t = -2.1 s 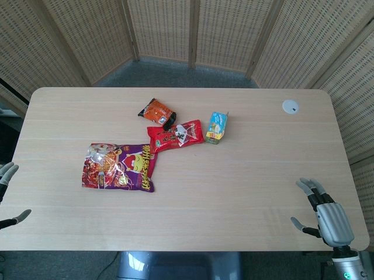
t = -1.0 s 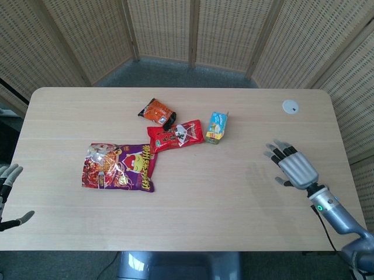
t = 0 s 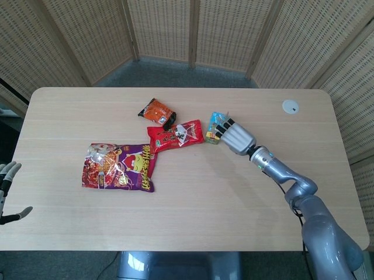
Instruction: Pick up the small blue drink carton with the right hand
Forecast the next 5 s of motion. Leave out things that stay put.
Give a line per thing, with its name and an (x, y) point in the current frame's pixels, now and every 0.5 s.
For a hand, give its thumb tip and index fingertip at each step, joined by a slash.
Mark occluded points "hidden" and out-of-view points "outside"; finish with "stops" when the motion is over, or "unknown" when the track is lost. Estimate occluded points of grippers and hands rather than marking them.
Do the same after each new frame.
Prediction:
small blue drink carton: (217, 128) (216, 128) (216, 128) (216, 128) (228, 124) (247, 119) (254, 119) (253, 121) (254, 122) (260, 129) (265, 135)
left robot hand: (32, 207)/(21, 164) (32, 207)/(20, 164) (31, 207)/(18, 164) (29, 206)/(18, 163) (29, 206)/(16, 164) (31, 208)/(21, 164) (34, 208)/(25, 165) (34, 209)/(24, 166) (33, 207)/(22, 165) (37, 209)/(28, 166) (39, 209)/(30, 167)
right robot hand: (230, 149)/(213, 129) (224, 145)/(209, 129) (222, 144)/(208, 128) (219, 145)/(204, 132) (227, 141)/(216, 128) (239, 137)/(230, 124) (243, 132)/(234, 115) (239, 123)/(233, 97) (241, 126)/(244, 103) (243, 148)/(242, 126) (248, 154)/(246, 131)

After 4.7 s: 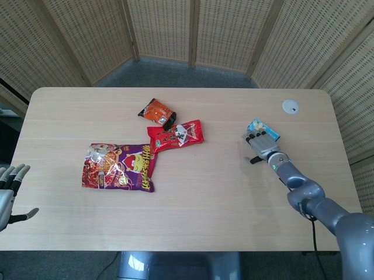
small blue drink carton: (263, 134) (267, 137) (269, 138) (269, 140) (269, 155) (271, 179) (274, 183) stops
left robot hand: (39, 209)/(30, 166) (39, 210)/(31, 167) (40, 210)/(32, 167) (40, 209)/(32, 167) (41, 210)/(33, 167) (42, 211)/(36, 168) (44, 212)/(38, 169) stops
right robot hand: (245, 157)/(243, 136) (250, 151)/(249, 128) (254, 141)/(256, 118) (254, 136)/(260, 117) (253, 158)/(255, 139) (261, 177)/(260, 156) (276, 176)/(272, 150) (285, 187)/(273, 159) (294, 201)/(275, 169) (285, 198)/(261, 168) (277, 196)/(253, 168)

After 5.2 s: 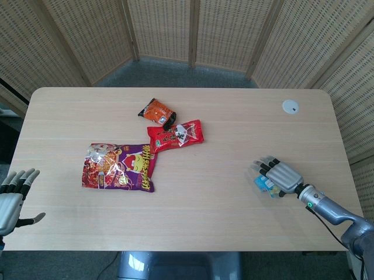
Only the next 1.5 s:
small blue drink carton: (271, 183) (273, 182) (262, 176) (253, 170)
right robot hand: (274, 195)/(251, 166) (266, 193)/(258, 175) (258, 187)/(247, 170) (250, 182)/(238, 164)

